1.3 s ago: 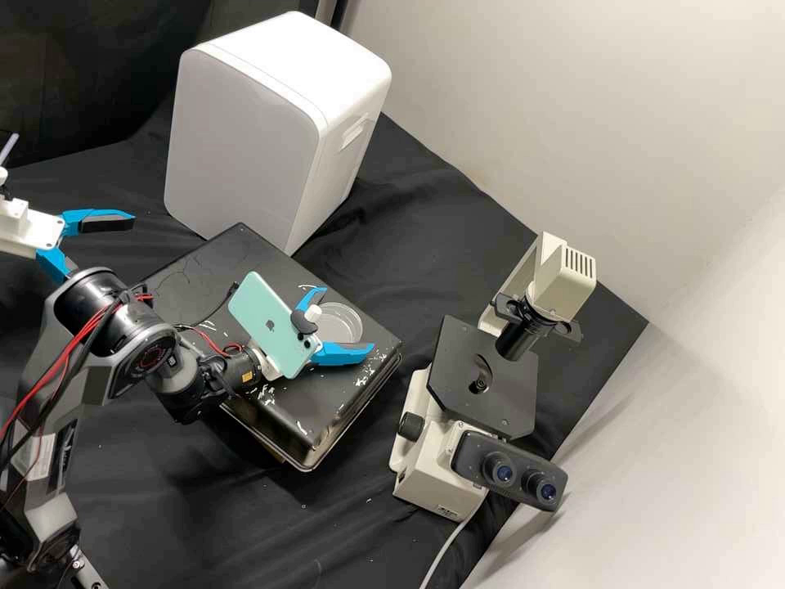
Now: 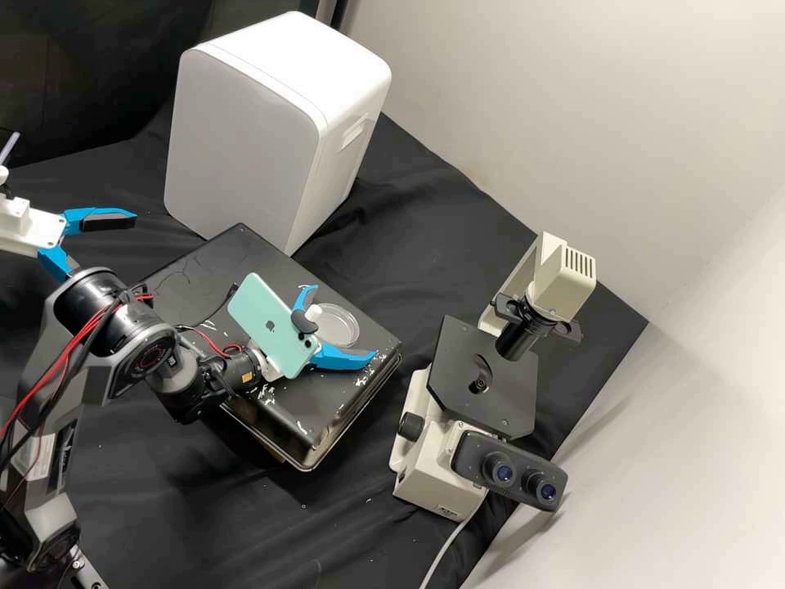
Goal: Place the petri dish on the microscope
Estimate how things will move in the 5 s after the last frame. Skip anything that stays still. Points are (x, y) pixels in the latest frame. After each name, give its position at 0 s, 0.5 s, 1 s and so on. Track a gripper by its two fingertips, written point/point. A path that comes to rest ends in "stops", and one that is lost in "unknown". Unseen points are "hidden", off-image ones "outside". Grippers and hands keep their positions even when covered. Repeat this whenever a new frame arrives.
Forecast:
right gripper: (318, 286)/(378, 352) (323, 281)/(378, 358) (310, 273)/(369, 349) (295, 270)/(360, 340) (300, 281)/(362, 348) (304, 281)/(365, 350) (308, 283)/(368, 353) (308, 290)/(367, 360) stops

